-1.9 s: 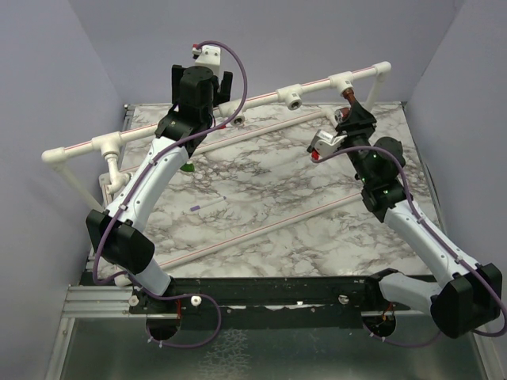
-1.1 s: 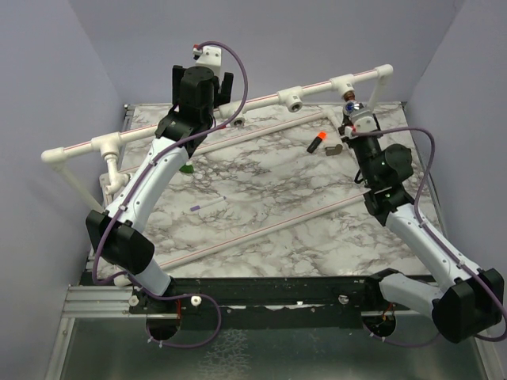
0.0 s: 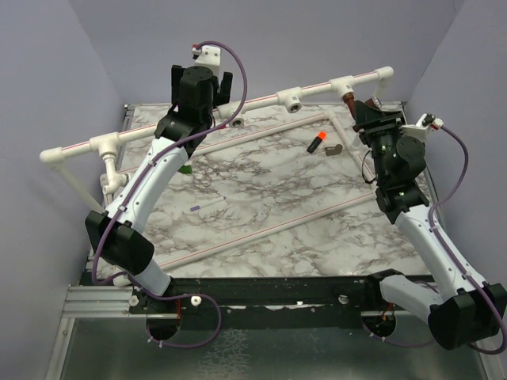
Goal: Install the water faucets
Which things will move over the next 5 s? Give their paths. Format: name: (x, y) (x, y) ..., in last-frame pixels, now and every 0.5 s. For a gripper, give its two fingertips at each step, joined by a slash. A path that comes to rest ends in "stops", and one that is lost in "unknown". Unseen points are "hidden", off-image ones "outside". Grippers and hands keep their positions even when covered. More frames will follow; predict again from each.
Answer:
robot's right gripper: (355, 103)/(358, 110) (357, 103)/(357, 112) (350, 110)/(352, 126) (354, 109)/(359, 123) (356, 112)/(357, 116) (352, 113)/(351, 118) (350, 113)/(346, 127) (352, 121)/(359, 135) (358, 135)/(384, 129) (359, 139)/(382, 116) (360, 123)/(373, 102)

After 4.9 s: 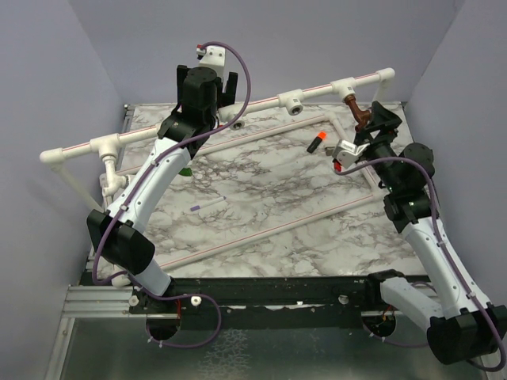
brown faucet: (362, 112) (361, 114) (359, 117) (357, 123) (356, 124) (355, 124) (356, 128) stops
robot's right gripper: (360, 123)/(373, 102) (359, 112)/(366, 102) (356, 116)/(362, 111) (352, 120)/(359, 119) (352, 118)/(354, 122) (354, 116)/(352, 123) (362, 114)/(355, 133) (361, 130)/(363, 148) (361, 140)/(383, 140) (361, 156)/(385, 134) (367, 147)/(379, 126)

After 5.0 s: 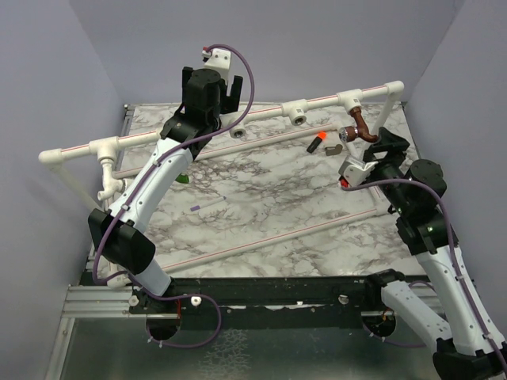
brown faucet: (357, 130) (357, 130) (356, 129) (361, 127) (366, 127) (369, 129) stops
robot's right gripper: (366, 149)/(380, 128) (365, 130)/(374, 113) (359, 125)/(364, 118) (354, 128)/(363, 124) (354, 127)/(359, 129) (355, 123)/(352, 129) (351, 121)/(342, 138) (350, 136)/(350, 153) (364, 141)/(385, 145) (364, 155)/(395, 137) (361, 158)/(378, 135)

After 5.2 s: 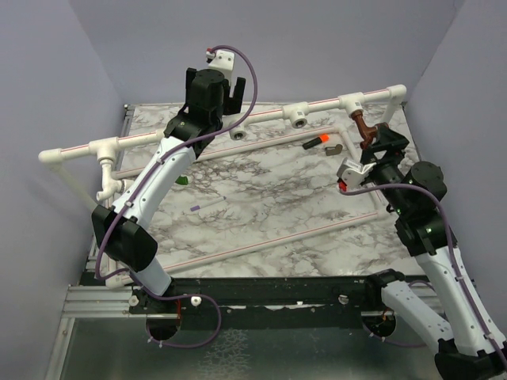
robot's right gripper: (365, 146)/(379, 124) (368, 130)/(376, 115) (366, 131)/(374, 122) (355, 134)/(368, 129) (360, 123)/(373, 127) (360, 123)/(373, 126) (356, 117)/(385, 112) (351, 135)/(380, 124) (351, 137)/(372, 128) (358, 136)/(371, 131) (356, 135)/(370, 132)

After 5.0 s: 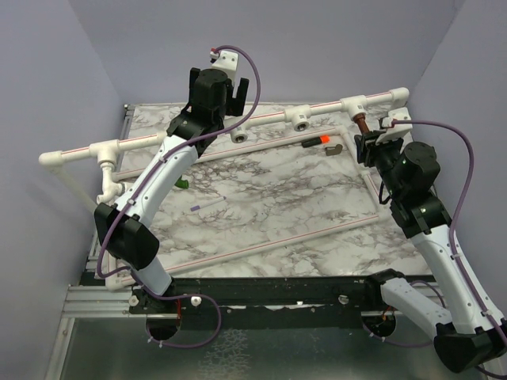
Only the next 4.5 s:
robot's left gripper: (204, 91)/(235, 98) (203, 90)/(235, 97) (204, 80)/(237, 85) (214, 56)/(249, 60) (224, 74)/(255, 87) (216, 112)/(243, 130) (216, 124)/(244, 142) (212, 129)/(241, 147) (182, 134)/(215, 151) unknown
robot's right gripper: (356, 135)/(370, 132) (356, 135)/(370, 131) (355, 119)/(383, 113) (370, 147)/(400, 141) (363, 185)/(391, 182) (349, 186)/(379, 185) (344, 190)/(372, 190) (340, 188)/(366, 186) (341, 180)/(368, 180) unknown

